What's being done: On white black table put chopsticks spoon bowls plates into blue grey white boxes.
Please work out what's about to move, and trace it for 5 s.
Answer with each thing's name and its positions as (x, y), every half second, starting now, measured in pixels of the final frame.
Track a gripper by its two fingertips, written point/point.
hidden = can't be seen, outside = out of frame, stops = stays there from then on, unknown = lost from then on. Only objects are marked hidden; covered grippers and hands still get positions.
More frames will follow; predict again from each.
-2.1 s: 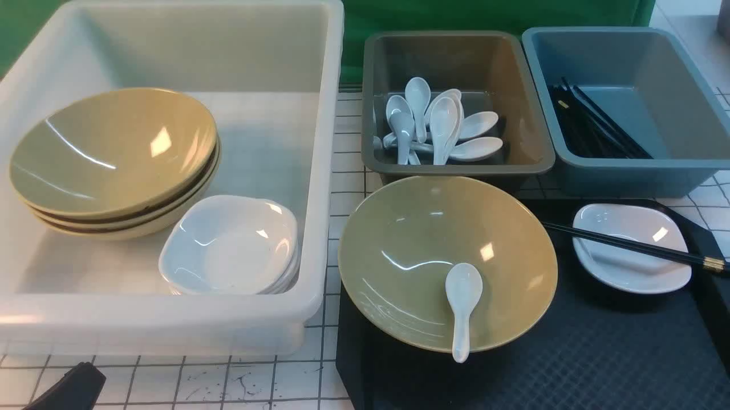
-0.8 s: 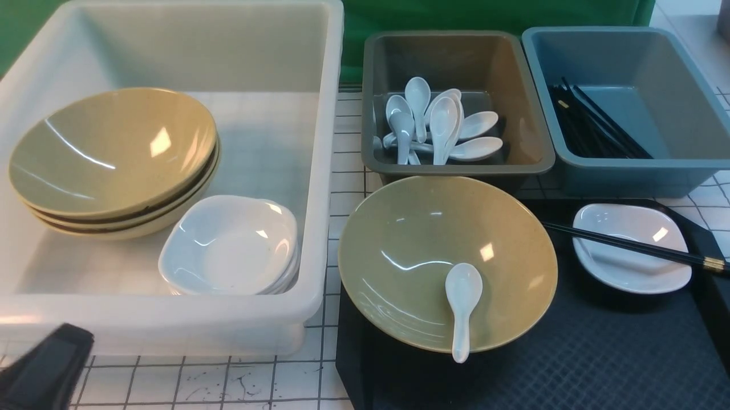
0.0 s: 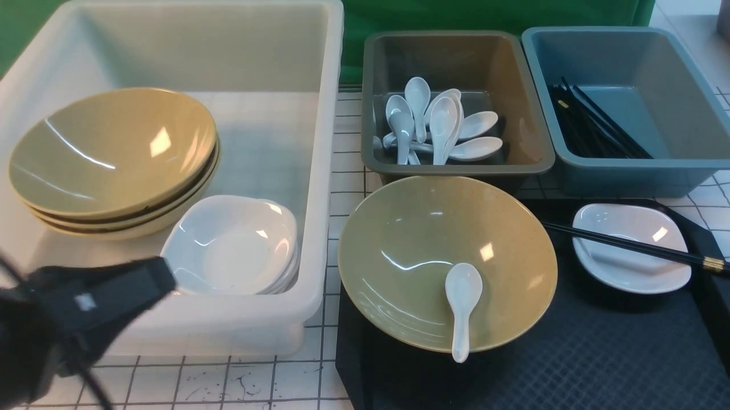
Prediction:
black chopsticks: (636, 246) (636, 246) (636, 246) (636, 246) (636, 246) (636, 246) (643, 215) (662, 141) (643, 69) (614, 78) (607, 103)
robot's left gripper: (163, 273)/(163, 273) (243, 273)/(243, 273) (271, 270)/(272, 270) (279, 279)/(279, 279) (279, 279)/(279, 280) (279, 279)/(279, 280) (279, 279)/(279, 279) (296, 226)/(296, 226) outside (260, 46)/(260, 46) (278, 197)/(278, 197)
robot's right gripper: outside outside (658, 271)/(668, 262) (654, 252)/(672, 227) (635, 252)/(654, 221) (632, 265)/(642, 245) (656, 263)/(659, 258) (695, 218)/(701, 212) (621, 64)/(629, 63) (591, 86)/(613, 86) (620, 59)/(632, 57)

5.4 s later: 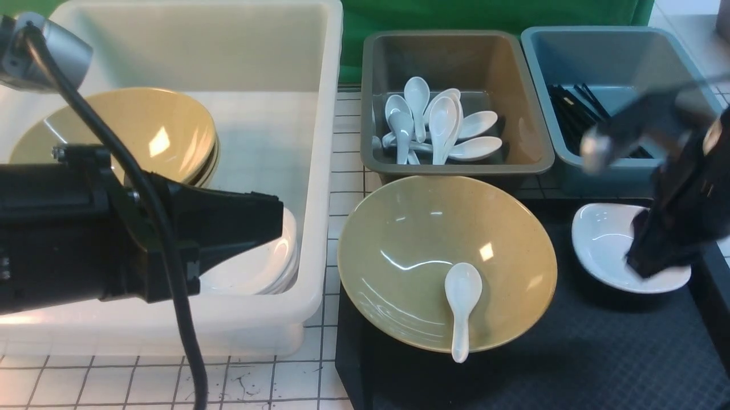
small white dish: (631, 248) (630, 243) (634, 232) (566, 209) (232, 213) (232, 224) (231, 235) (230, 241) stops
robot's left gripper: (271, 213)/(271, 213) (274, 211)/(275, 211) (273, 217)/(273, 217) (233, 218)/(233, 218) outside outside (3, 277)/(3, 277) (146, 297)/(146, 297) (362, 280)/(362, 280) (471, 306)/(482, 307) (437, 323)/(474, 329)
robot's right gripper: (629, 250)/(646, 239) (567, 289)/(599, 261) (592, 269)/(602, 258) (556, 186)/(560, 182) (245, 217)/(246, 211) (224, 250)/(225, 243) (215, 248)/(236, 190) (494, 220)/(504, 207) outside outside outside

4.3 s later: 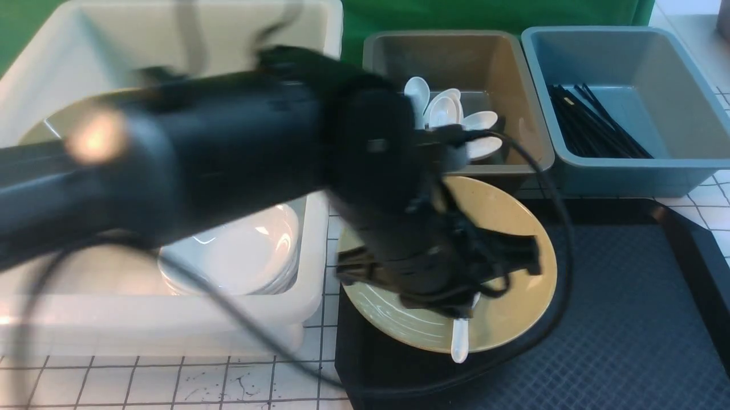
white soup spoon: (463, 307) (461, 309) (476, 266) (484, 145) (451, 85) (432, 129) stops
large tan bowl: (448, 264) (448, 264) (448, 264) (448, 264) (448, 264) (448, 264) (448, 264) (443, 259) (389, 213) (274, 117) (120, 113)
robot's left gripper: (462, 305)/(462, 305) (444, 313)/(482, 317) (448, 320)/(457, 322) (496, 101)/(506, 102) (441, 88)/(462, 85) (435, 64)/(456, 62) (532, 299)/(534, 300) (485, 307)/(531, 337) (527, 316)/(531, 320) (481, 122)/(483, 124) (158, 81)/(160, 82)

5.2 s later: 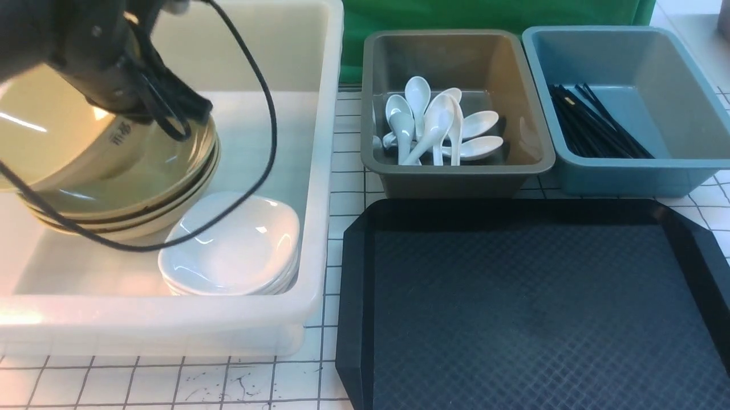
large tan bowl: (55, 121) (98, 142) (108, 145) stops
robot's left gripper: (151, 99)/(153, 100) (166, 111)/(197, 129) (144, 48)/(169, 49) (99, 294)/(99, 294) (143, 341)/(143, 341) (159, 362)/(159, 362) (159, 363)/(159, 363) (159, 363)/(159, 363) (159, 363)/(159, 363) (83, 335)/(83, 335) (68, 372)/(68, 372)

